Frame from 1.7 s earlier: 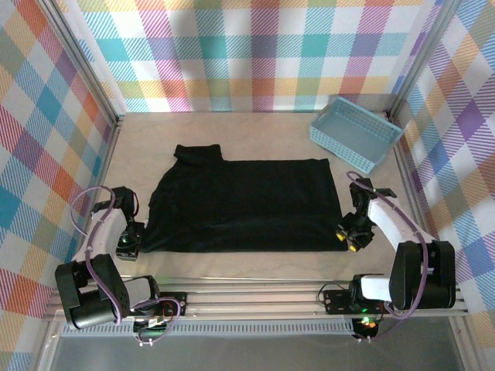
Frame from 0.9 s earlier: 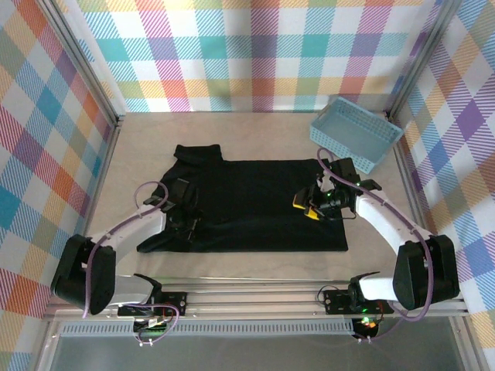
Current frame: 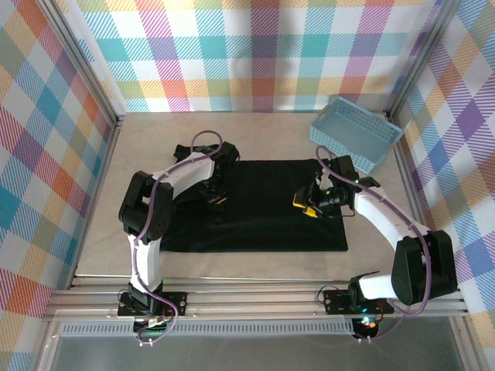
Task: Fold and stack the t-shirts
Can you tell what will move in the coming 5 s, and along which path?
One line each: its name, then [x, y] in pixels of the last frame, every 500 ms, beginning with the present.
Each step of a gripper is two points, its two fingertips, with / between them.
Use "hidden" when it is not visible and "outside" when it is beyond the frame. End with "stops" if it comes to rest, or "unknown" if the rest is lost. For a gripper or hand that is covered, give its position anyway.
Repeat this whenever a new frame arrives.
black t-shirt: [241, 203] [241, 203] [241, 203] [241, 203] [241, 203] [237, 205] [229, 208] [225, 210] stops
light blue plastic basket: [356, 134] [356, 134] [356, 134] [356, 134] [356, 134] [356, 134] [356, 134] [359, 132] [364, 129] [370, 127] [370, 127]
robot's left gripper: [219, 201]/[219, 201] [195, 206]/[216, 192] [195, 216]/[208, 194] [200, 191]/[215, 172] [193, 186]/[209, 171] [171, 227]/[172, 225] [148, 238]/[150, 234] [148, 174]/[155, 164] [166, 156]/[172, 147] [165, 155]/[172, 146] [163, 150]/[170, 141]
robot's right gripper: [295, 203]/[303, 209] [294, 203]/[303, 210] [293, 202]/[301, 208] [293, 201]/[301, 207] [296, 202]/[301, 206] [305, 221]/[309, 224] [288, 233]/[294, 236] [306, 178]/[313, 181] [313, 148]/[320, 151] [337, 134]/[344, 138] [305, 154]/[314, 158]

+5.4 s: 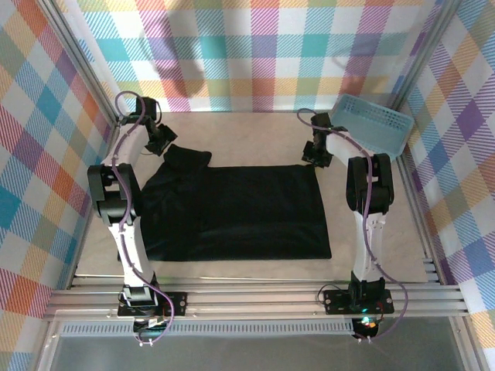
black t-shirt: [225, 210] [225, 210] [225, 210] [225, 210] [225, 209] [225, 210] [226, 217] [226, 225] [226, 228] stops
robot's left gripper: [163, 149]/[171, 140] [162, 145]/[172, 136] [166, 148]/[175, 142] [171, 147]/[174, 145] [176, 142]/[176, 142] [170, 140]/[170, 140] [158, 170]/[158, 170] [144, 206]/[144, 206] [142, 237]/[142, 236] [141, 244]/[141, 243] [140, 249]/[141, 249]
robot's right gripper: [307, 160]/[315, 163] [308, 163]/[314, 166] [307, 166]/[309, 166] [308, 166]/[308, 166] [309, 164]/[309, 164] [310, 160]/[310, 160] [315, 178]/[315, 178] [323, 197]/[323, 197] [325, 205]/[325, 205] [325, 212]/[325, 212] [326, 215]/[327, 215]

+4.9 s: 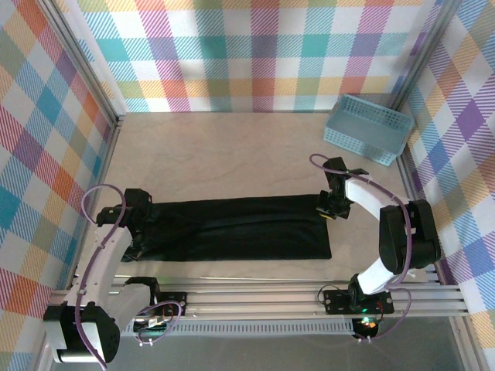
black t-shirt: [226, 230] [226, 230] [226, 230] [226, 230] [226, 230] [236, 223] [258, 209] [265, 203] stops
robot's left gripper: [140, 247]/[140, 247] [146, 250]/[146, 250] [156, 253]/[157, 253] [164, 250]/[165, 250] [167, 237]/[180, 229] [181, 210]/[190, 204] [220, 186]/[231, 180] [168, 174]/[178, 165] [173, 182]/[183, 174] [179, 184]/[184, 179] [171, 182]/[179, 176]
robot's right gripper: [326, 215]/[326, 215] [320, 205]/[329, 208] [307, 206]/[314, 209] [313, 219]/[314, 220] [315, 209]/[317, 210] [297, 211]/[300, 212] [329, 187]/[332, 189] [317, 179]/[325, 183] [318, 190]/[326, 195] [319, 194]/[327, 198] [321, 195]/[327, 198]

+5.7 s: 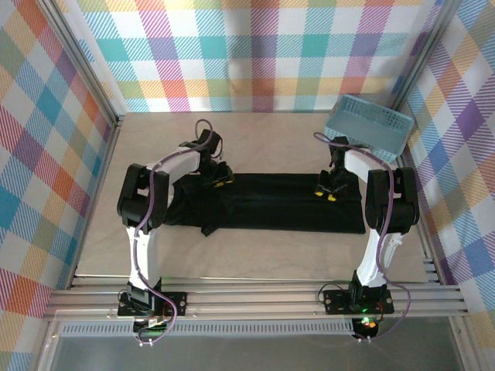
robot's left gripper: [223, 183]/[230, 181] [228, 195]/[233, 194] [230, 204]/[232, 204] [224, 200]/[237, 204] [227, 203]/[231, 207] [243, 207]/[243, 207] [248, 222]/[258, 221] [233, 210]/[242, 207] [245, 220]/[251, 222] [254, 215]/[255, 215] [228, 220]/[241, 219]

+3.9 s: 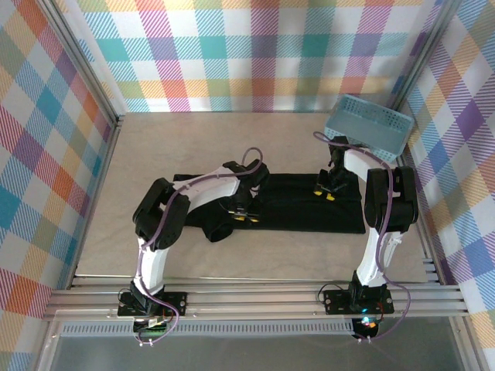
black t-shirt: [265, 203] [265, 204] [265, 204] [265, 204] [265, 203] [265, 203] [265, 202] [265, 202] [264, 200] [259, 192] [251, 192]
robot's left gripper: [244, 218]/[254, 220] [252, 215]/[253, 215] [240, 219]/[254, 218] [202, 235]/[213, 228] [208, 232]/[208, 232] [197, 208]/[197, 208] [188, 203]/[189, 203] [174, 201]/[180, 198] [208, 205]/[211, 202] [208, 157]/[211, 154] [239, 137]/[241, 134]
robot's right gripper: [319, 194]/[326, 197] [319, 194]/[326, 197] [319, 194]/[326, 197] [319, 194]/[326, 197] [319, 194]/[326, 197] [319, 194]/[326, 197] [319, 194]/[326, 197] [320, 190]/[327, 193] [333, 188]/[340, 190] [310, 216]/[316, 219] [257, 243]/[264, 246]

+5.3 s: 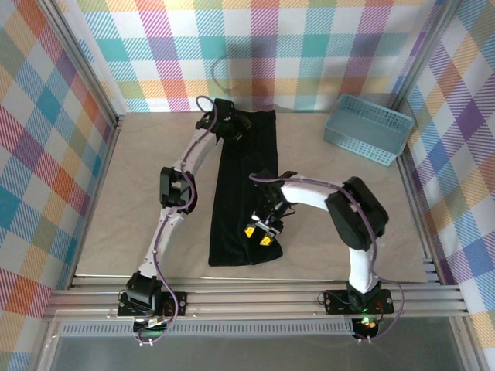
black t-shirt: [246, 192] [245, 192] [245, 192] [246, 194] [247, 189] [247, 174] [247, 167] stops
robot's left gripper: [241, 134]/[248, 125] [211, 202]/[222, 196] [206, 263]/[218, 258] [215, 263]/[216, 263] [223, 244]/[224, 244] [221, 197]/[222, 197] [220, 183]/[221, 182] [219, 178]/[223, 175] [203, 208]/[214, 196] [208, 222]/[215, 211] [213, 214]/[217, 207]
robot's right gripper: [251, 235]/[261, 242] [279, 246]/[290, 251] [271, 260]/[281, 264] [272, 262]/[273, 262] [276, 256]/[277, 256] [270, 203]/[270, 203] [270, 184]/[270, 184] [269, 175]/[273, 178] [277, 192]/[288, 201] [268, 210]/[278, 219] [272, 209]/[273, 211]

